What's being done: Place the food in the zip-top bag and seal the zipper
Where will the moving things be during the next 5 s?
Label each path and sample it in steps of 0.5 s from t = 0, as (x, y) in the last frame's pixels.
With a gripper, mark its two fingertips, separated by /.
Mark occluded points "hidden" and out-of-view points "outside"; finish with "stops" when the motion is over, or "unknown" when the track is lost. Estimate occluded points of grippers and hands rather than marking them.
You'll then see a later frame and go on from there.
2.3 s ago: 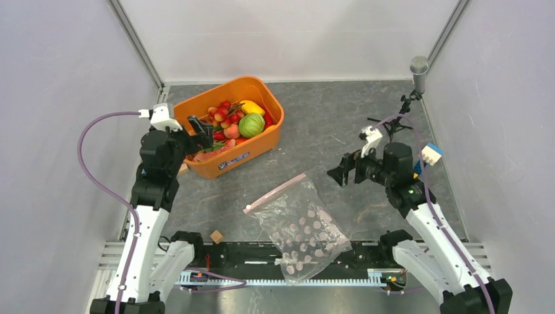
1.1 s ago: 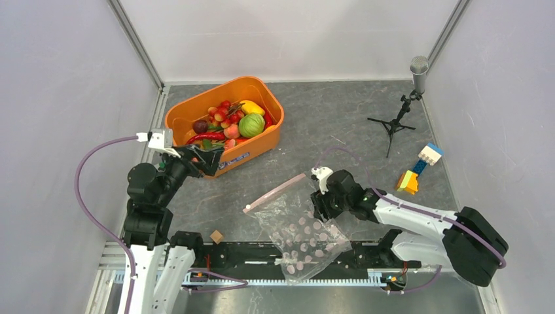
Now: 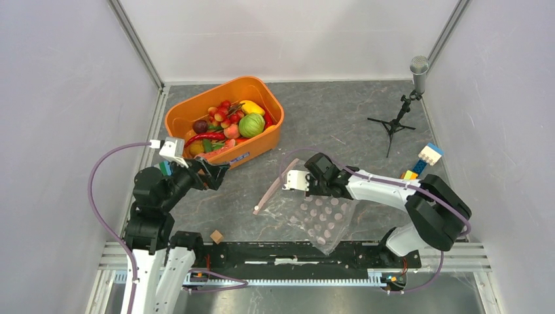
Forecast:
clear zip-top bag with pink dots: (308, 206) (308, 206) (309, 206) (312, 205) (325, 207) (328, 207) (330, 206) (330, 206) (330, 206) (328, 200) (327, 192)
robot's left gripper: (207, 159)/(228, 163) (208, 164)/(229, 167) (205, 164)/(226, 165) (205, 164)/(226, 166) (206, 165)/(227, 167) (209, 169)/(229, 170) (211, 169)/(231, 170) (210, 169)/(230, 170) (210, 169)/(230, 170) (211, 169)/(231, 170) (235, 172)/(247, 177)
robot's right gripper: (320, 184)/(320, 184) (308, 176)/(319, 155) (269, 188)/(290, 178) (269, 185)/(286, 180) (290, 194)/(290, 194) (289, 206)/(295, 198) (276, 212)/(286, 202) (279, 210)/(286, 205) (286, 212)/(290, 209) (292, 209)/(292, 209) (302, 189)/(302, 189)

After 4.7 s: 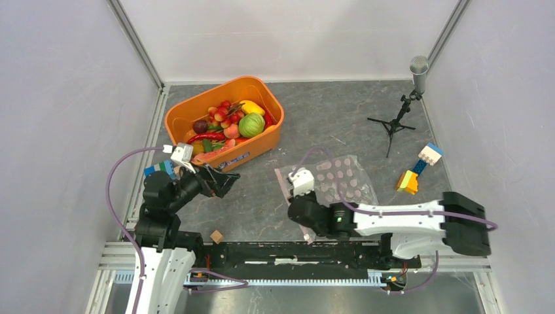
clear zip-top bag with pink dots: (328, 196) (327, 187) (326, 184) (326, 183) (325, 180) (318, 176) (312, 174) (311, 173) (311, 173) (304, 170) (319, 167)
robot's left gripper: (222, 169)/(238, 173) (263, 190)/(274, 199) (281, 188)/(294, 193) (290, 187)/(296, 189) (294, 186)/(294, 186) (273, 181)/(273, 181) (277, 180)/(277, 180) (278, 180)/(278, 180) (278, 180)/(278, 180) (262, 177)/(262, 177) (274, 169)/(280, 171)
robot's right gripper: (294, 199)/(294, 199) (302, 182)/(302, 182) (299, 181)/(299, 181) (300, 181)/(300, 181) (302, 181)/(302, 181) (318, 173)/(318, 173) (304, 175)/(311, 172) (280, 179)/(296, 171) (287, 177)/(296, 174) (310, 171)/(310, 171) (321, 170)/(321, 170)

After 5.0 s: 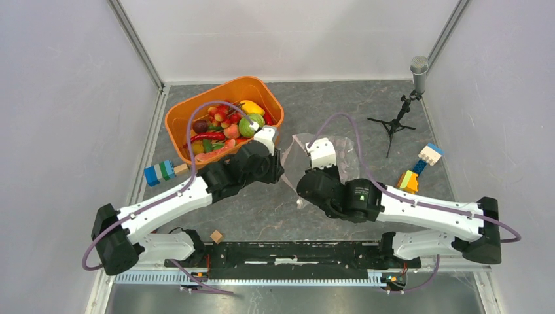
clear zip-top bag with pink dots: (320, 167) (320, 160) (319, 159) (318, 162) (318, 163) (318, 163) (320, 164) (321, 163) (317, 160) (309, 157) (312, 170)
bunch of red fruit: (225, 114) (225, 114) (225, 114) (225, 114) (225, 114) (225, 114) (227, 117) (232, 121) (256, 132) (273, 144) (271, 152)
robot's left gripper: (275, 168)/(282, 170) (262, 157)/(284, 164) (224, 121)/(249, 122) (229, 94)/(250, 105) (228, 106)/(239, 112) (233, 108)/(236, 110) (228, 105)/(228, 105) (231, 112)/(231, 112) (247, 126)/(247, 126) (262, 134)/(262, 134) (261, 142)/(261, 142)
robot's right gripper: (321, 169)/(321, 169) (314, 155)/(314, 155) (307, 156)/(307, 156) (305, 162)/(305, 162) (305, 162)/(305, 162) (308, 162)/(308, 162) (309, 165)/(309, 165) (308, 164)/(308, 164) (302, 158)/(302, 158) (291, 155)/(291, 155) (291, 154)/(291, 154)

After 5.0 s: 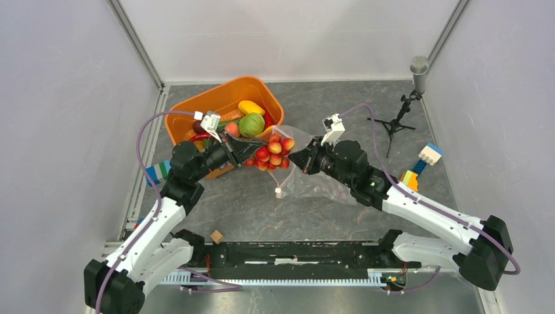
clear zip-top bag with pink dots: (312, 171) (316, 182) (315, 179) (311, 172) (303, 168) (294, 165) (295, 164) (305, 165) (312, 165) (313, 165) (316, 163)
bunch of red fruit: (271, 153) (276, 159) (281, 161) (285, 158) (289, 168) (292, 182) (303, 186) (319, 183) (330, 180) stops
green cabbage: (251, 125) (251, 125) (251, 125) (251, 125) (251, 125) (251, 125) (251, 125) (251, 125) (256, 130) (272, 149) (272, 152)
yellow mango: (251, 108) (251, 108) (251, 108) (251, 108) (251, 108) (251, 108) (251, 108) (251, 108) (256, 113) (274, 131) (274, 131)
orange plastic bin: (225, 127) (225, 127) (225, 127) (225, 127) (225, 127) (225, 127) (225, 127) (225, 127) (229, 131) (245, 150) (245, 150)
robot's left gripper: (261, 142)/(261, 142) (272, 151)/(272, 151) (272, 153)/(272, 153) (280, 148)/(280, 148) (279, 148)/(279, 148) (265, 144)/(284, 153) (242, 132)/(266, 142) (227, 115)/(251, 116) (232, 141)/(255, 145) (253, 150)/(275, 157) (262, 142)/(281, 146)
robot's right gripper: (290, 155)/(290, 155) (290, 157)/(290, 157) (294, 156)/(294, 156) (286, 155)/(286, 155) (283, 156)/(283, 156) (290, 151)/(290, 151) (319, 136)/(319, 136) (314, 148)/(314, 148) (313, 150)/(313, 150) (318, 148)/(318, 148) (325, 148)/(325, 148)

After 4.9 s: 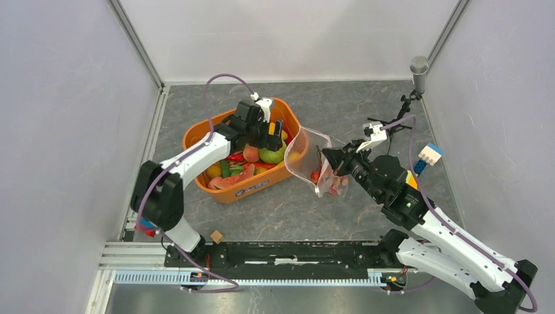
green cabbage: (272, 152) (268, 151) (262, 139) (261, 138) (284, 148) (294, 159) (303, 171) (312, 183) stops
robot's left gripper: (261, 140)/(281, 145) (264, 144)/(276, 147) (254, 130)/(267, 133) (249, 128)/(261, 132) (278, 139)/(285, 146) (287, 149)/(296, 155) (284, 150)/(295, 155) (286, 145)/(304, 155) (276, 144)/(295, 157) (248, 132)/(273, 141) (239, 126)/(262, 129)
robot's right gripper: (325, 148)/(325, 148) (322, 149)/(322, 149) (320, 150)/(320, 150) (317, 151)/(317, 151) (314, 152)/(314, 152) (313, 152)/(313, 152) (311, 150)/(311, 150) (317, 149)/(317, 149) stops

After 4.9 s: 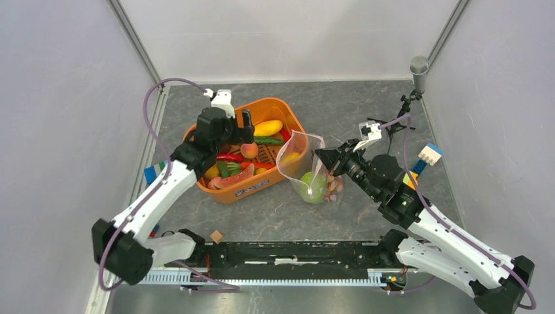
yellow mango: (269, 128) (269, 125) (270, 122) (269, 126) (268, 129) (270, 132) (268, 133) (261, 130) (252, 125) (251, 126) (283, 151)
robot's left gripper: (230, 127)/(254, 128) (253, 121)/(272, 126) (258, 124)/(275, 133) (262, 131)/(269, 135) (254, 123)/(271, 129) (261, 130)/(279, 124) (264, 135)/(277, 127) (255, 135)/(266, 129) (244, 128)/(256, 125) (250, 129)/(260, 132) (284, 156)/(291, 165)

